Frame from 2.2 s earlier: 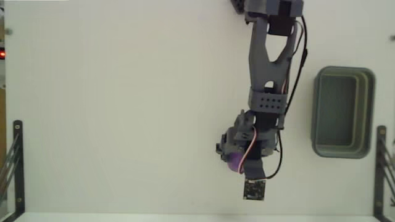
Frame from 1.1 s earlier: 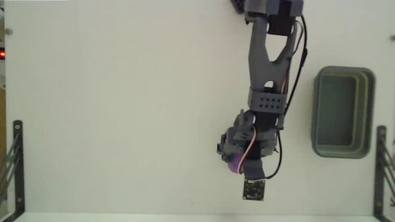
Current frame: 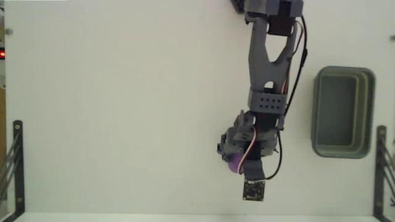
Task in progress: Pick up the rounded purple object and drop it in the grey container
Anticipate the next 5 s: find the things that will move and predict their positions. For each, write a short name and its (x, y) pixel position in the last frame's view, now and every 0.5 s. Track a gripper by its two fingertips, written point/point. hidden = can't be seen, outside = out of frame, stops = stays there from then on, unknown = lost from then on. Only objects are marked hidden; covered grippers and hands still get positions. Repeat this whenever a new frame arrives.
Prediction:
rounded purple object: (241, 158) (241, 157) (243, 157) (245, 162) (246, 163) (246, 163) (246, 159) (248, 145) (251, 148) (253, 154) (255, 160)
gripper: (248, 165)/(249, 153) (249, 165)/(249, 153) (251, 167)/(251, 155) (254, 171)/(255, 158) (256, 173)/(256, 160) (256, 173)/(256, 160) (255, 172)/(256, 159) (257, 154)/(258, 141) (259, 147)/(260, 134) (264, 164)/(265, 150) (264, 165)/(265, 151)

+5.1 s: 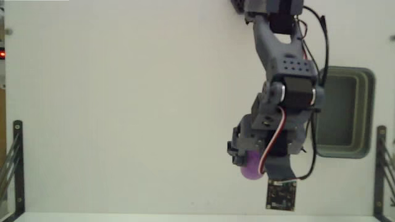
rounded purple object: (255, 160) (261, 160) (277, 157) (298, 151) (321, 140) (334, 126) (340, 119) (344, 120) (343, 120) (334, 117) (332, 117)
gripper: (265, 165)/(265, 151) (269, 165)/(269, 151) (287, 163)/(285, 149) (313, 157)/(309, 144) (338, 144)/(332, 132) (354, 130)/(347, 119) (362, 123)/(354, 112) (365, 123)/(356, 112) (364, 123)/(350, 104) (369, 121)/(331, 75) (369, 121)/(331, 75)

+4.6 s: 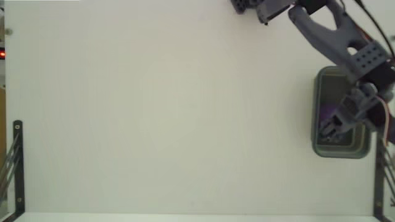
gripper: (369, 121)/(331, 75) (369, 121)/(331, 75) (369, 121)/(331, 75) (369, 121)/(331, 75) (369, 121)/(331, 75) (362, 121)/(327, 73) (343, 122)/(313, 71) (315, 117)/(295, 65) (290, 107)/(280, 55) (273, 98)/(270, 46) (269, 94)/(268, 44)

